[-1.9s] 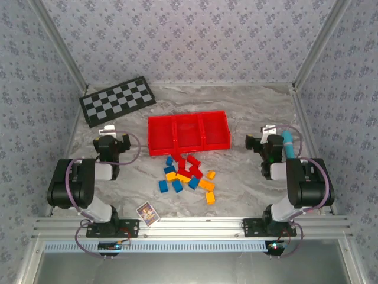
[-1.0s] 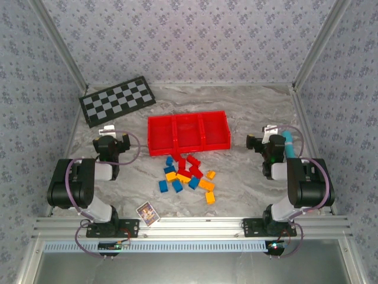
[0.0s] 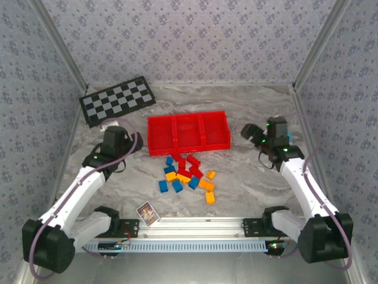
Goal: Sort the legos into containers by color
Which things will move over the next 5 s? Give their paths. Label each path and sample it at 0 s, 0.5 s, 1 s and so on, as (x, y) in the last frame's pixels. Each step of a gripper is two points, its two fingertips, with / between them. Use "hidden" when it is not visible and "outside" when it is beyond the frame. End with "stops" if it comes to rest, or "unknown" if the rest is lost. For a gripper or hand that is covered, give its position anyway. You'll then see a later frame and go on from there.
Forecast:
small orange lego brick: (211, 175) (211, 175) (211, 175) (211, 175) (211, 175) hidden hidden (216, 133) hidden (216, 133) (216, 133)
robot's left gripper: (114, 145)/(135, 137) (130, 159)/(151, 156) (129, 163)/(150, 162) stops
robot's right gripper: (246, 130)/(261, 141) (218, 164)/(232, 170) (210, 169)/(223, 175) (205, 171)/(215, 175) (210, 174)/(214, 175) (209, 156)/(212, 156) (216, 117)/(218, 117) (211, 126)/(223, 127) (215, 144)/(230, 144) (204, 182)/(222, 173) (204, 194)/(220, 180)

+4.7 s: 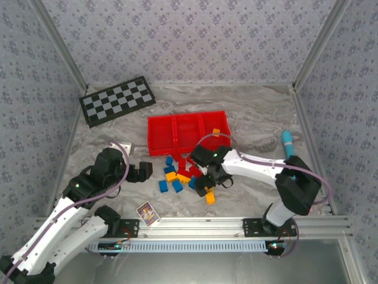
long orange lego brick: (206, 185) (207, 185) (207, 185) (214, 164) (217, 139) (209, 127) stops
robot's right gripper: (203, 191)/(220, 179) (205, 191)/(219, 179) (205, 187)/(213, 180) (212, 174)/(217, 171) (214, 125)/(220, 125) (204, 120)/(217, 118) (207, 127)/(228, 127) (209, 181)/(232, 183) (202, 191)/(218, 192) (205, 195)/(219, 194) (206, 195)/(216, 195)

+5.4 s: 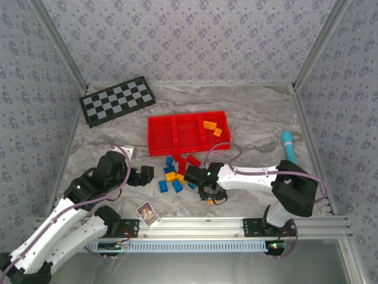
square orange lego brick: (211, 198) (211, 178) (221, 133) (215, 137) (211, 139) (211, 139) hidden hidden hidden hidden hidden
robot's left gripper: (130, 166)/(151, 169) (129, 166)/(150, 168) (129, 166)/(150, 168) (130, 168)/(151, 169) (135, 173)/(156, 172) (143, 172)/(164, 171) (131, 167)/(152, 166) (124, 169)/(146, 167) stops
robot's right gripper: (208, 195)/(216, 195) (208, 176)/(214, 176) (219, 131)/(225, 131) (210, 128)/(222, 128) (209, 126)/(227, 126) (206, 151)/(222, 146) (195, 162)/(207, 156) (190, 162)/(199, 157) (192, 163)/(199, 159) (194, 162)/(198, 160) (187, 141)/(191, 139)

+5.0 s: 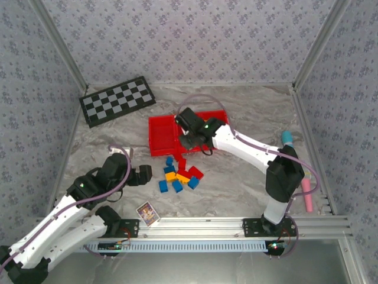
robot's left gripper: (125, 170)/(147, 169) (125, 170)/(147, 169) (130, 171)/(151, 171) (134, 171)/(155, 172) stops
robot's right gripper: (187, 140)/(191, 138) (187, 128)/(192, 126) (181, 131)/(196, 126) (186, 144)/(207, 142) (176, 162)/(192, 161) (177, 162)/(189, 161) (178, 164)/(189, 163) (181, 164)/(187, 164) (180, 158)/(186, 156) (187, 140)/(192, 139) (188, 135)/(196, 133)

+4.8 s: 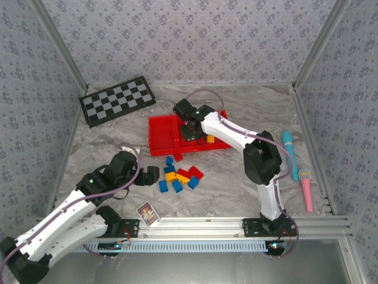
red lego brick: (196, 172) (196, 172) (196, 172) (196, 172) (196, 172) (198, 173) (203, 173) (204, 173) (204, 173) (204, 173) hidden
robot's right gripper: (190, 136)/(195, 135) (185, 136)/(199, 132) (191, 149)/(207, 143) (190, 164)/(204, 158) (189, 169)/(204, 164) (191, 168)/(205, 162) (200, 164)/(214, 160) (199, 169)/(213, 165) (202, 174)/(212, 172) (202, 172)/(208, 171) (193, 130)/(198, 129)

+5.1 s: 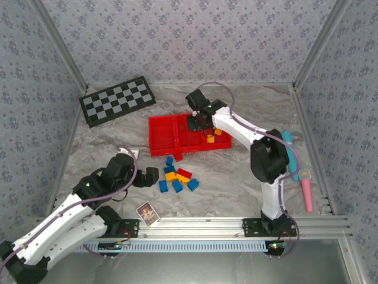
blue lego brick: (193, 185) (193, 185) (193, 185) (193, 185) hidden hidden hidden hidden hidden (168, 137) (165, 139)
robot's left gripper: (134, 169)/(155, 171) (134, 169)/(155, 171) (135, 170)/(156, 172) (135, 171)/(156, 172) (135, 171)/(156, 173) (135, 171)/(156, 173) (135, 171)/(156, 173) (135, 171)/(156, 172) (129, 174)/(150, 173) (129, 179)/(150, 175) (137, 184)/(156, 179)
robot's right gripper: (192, 127)/(198, 126) (183, 125)/(198, 123) (186, 138)/(205, 135) (189, 176)/(207, 165) (189, 190)/(205, 176) (192, 192)/(203, 181) (194, 187)/(200, 182) (181, 150)/(188, 145) (162, 126)/(169, 122) (160, 133)/(171, 127) (165, 132)/(183, 123)

